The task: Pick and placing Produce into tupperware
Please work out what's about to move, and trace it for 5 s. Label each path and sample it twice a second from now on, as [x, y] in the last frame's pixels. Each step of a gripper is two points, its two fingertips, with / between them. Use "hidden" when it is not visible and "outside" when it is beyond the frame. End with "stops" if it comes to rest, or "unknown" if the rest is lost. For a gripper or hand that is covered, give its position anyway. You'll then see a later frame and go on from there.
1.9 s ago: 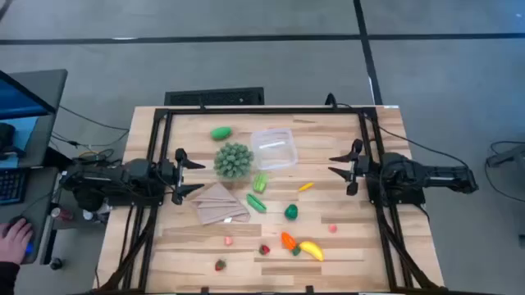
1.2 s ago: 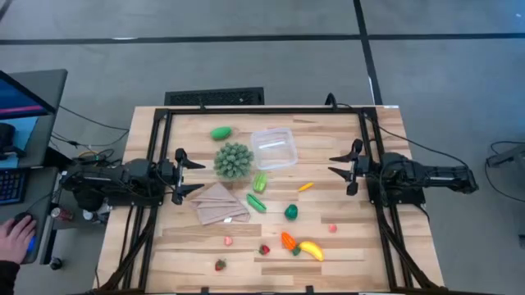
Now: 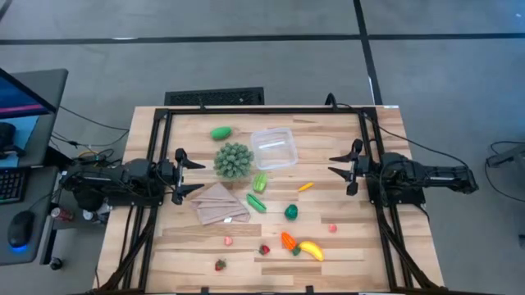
robot's left gripper: [206, 168]/[205, 185] [206, 168]/[205, 185] [206, 168]/[205, 185] [206, 168]/[205, 185] [205, 165]/[201, 179] [200, 158]/[194, 169] [200, 160]/[194, 169] [200, 153]/[198, 160] [199, 149]/[199, 153] [176, 125]/[182, 139] [170, 118]/[182, 129]
robot's right gripper: [328, 167]/[329, 159] [328, 167]/[329, 159] [328, 167]/[329, 159] [328, 167]/[329, 159] [328, 167]/[329, 159] [337, 155]/[333, 155] [334, 151]/[332, 151] [334, 151]/[332, 150] [332, 157]/[331, 157] [341, 158]/[338, 153] [335, 159]/[333, 153]

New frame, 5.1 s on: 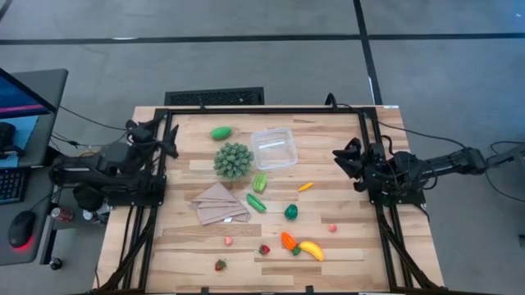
robot's left gripper: [164, 115]/[179, 124] [169, 113]/[183, 122] [191, 118]/[202, 130] [190, 100]/[201, 113] [201, 110]/[207, 120] [207, 117]/[210, 129] [212, 119]/[215, 132] [212, 123]/[215, 135] [215, 126]/[218, 137] [220, 129]/[224, 141] [226, 124]/[228, 137]
robot's right gripper: [334, 158]/[333, 151] [331, 155]/[330, 149] [333, 149]/[333, 143] [330, 159]/[329, 153] [325, 170]/[323, 165] [324, 174]/[322, 169] [323, 175]/[321, 170] [322, 171]/[321, 166] [323, 165]/[322, 160] stops

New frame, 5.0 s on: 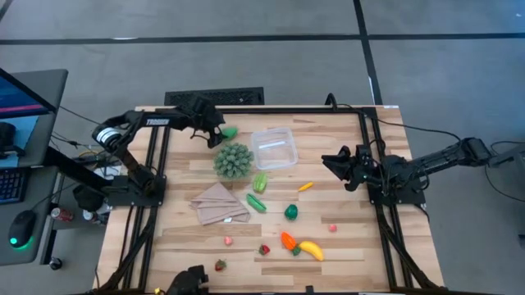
green toy mango: [227, 134] [227, 134] [228, 134] [232, 129] [241, 115] [263, 122] [275, 128] [280, 134] [279, 137] [278, 138] [267, 144]
robot's left gripper: [226, 124]/[228, 137] [228, 129]/[230, 142] [228, 131]/[230, 140] [230, 126]/[232, 135] [240, 109]/[242, 118] [265, 118]/[265, 129] [272, 124]/[275, 134] [277, 132]/[282, 141] stops

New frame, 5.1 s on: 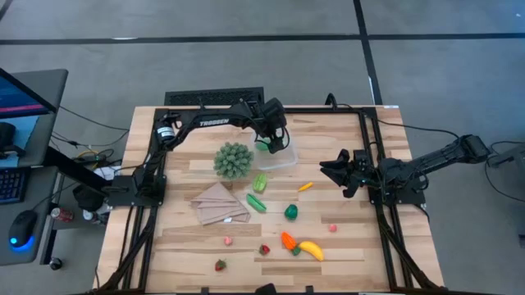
robot's left gripper: [275, 131]/[281, 143] [280, 120]/[283, 135] [253, 120]/[255, 135] [246, 122]/[246, 137] [235, 118]/[234, 134] [226, 116]/[225, 135] [211, 110]/[212, 131] [204, 117]/[208, 136] [186, 135]/[192, 149] [182, 144]/[188, 156] [184, 148]/[190, 159]
robot's right gripper: [320, 169]/[320, 164] [320, 170]/[319, 165] [320, 170]/[319, 165] [319, 167]/[319, 162] [319, 167]/[319, 162] [319, 168]/[319, 163] [318, 170]/[318, 164] [317, 170]/[318, 165] [316, 174]/[316, 169] [314, 185]/[314, 178] [310, 189]/[310, 182]

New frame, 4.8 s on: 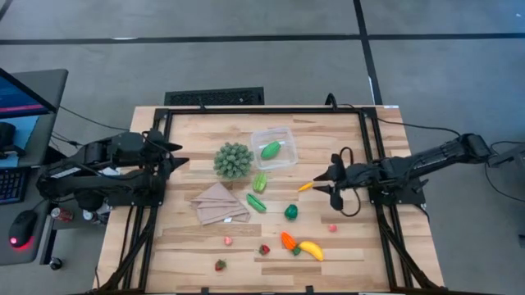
small yellow toy pepper: [306, 187] [306, 187] [306, 187] [306, 187] [306, 187] [306, 188] [303, 183] [297, 164] [291, 154] [284, 151] [280, 150]
robot's right gripper: [313, 188]/[313, 181] [308, 189]/[308, 182] [308, 190]/[308, 184] [306, 192]/[306, 185] [305, 192]/[305, 187] [305, 191]/[305, 188] [301, 187]/[302, 184] [294, 164]/[295, 161] [287, 153]/[289, 150] [276, 153]/[277, 151] [274, 150]/[275, 147]

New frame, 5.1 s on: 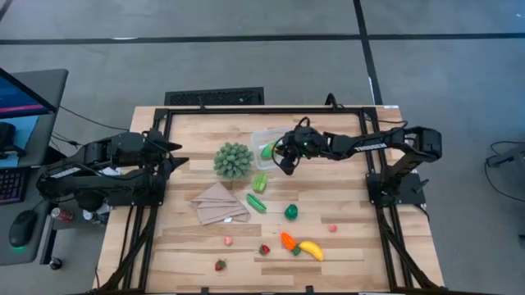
small yellow toy pepper: [280, 150] [279, 156] [279, 157] stops
robot's left gripper: [183, 147]/[190, 158] [183, 146]/[190, 158] [183, 146]/[190, 158] [183, 146]/[189, 157] [183, 146]/[189, 157] [183, 145]/[189, 157] [183, 145]/[189, 157] [181, 143]/[189, 154] [191, 166]/[193, 178] [201, 169]/[204, 183] [217, 174]/[217, 190]
robot's right gripper: [275, 152]/[276, 149] [277, 158]/[278, 155] [277, 160]/[277, 157] [277, 160]/[277, 157] [277, 158]/[278, 155] [276, 160]/[279, 152] [287, 172]/[289, 164] [310, 194]/[311, 186] [314, 206]/[316, 199] [328, 221]/[330, 215] [336, 228]/[338, 223]

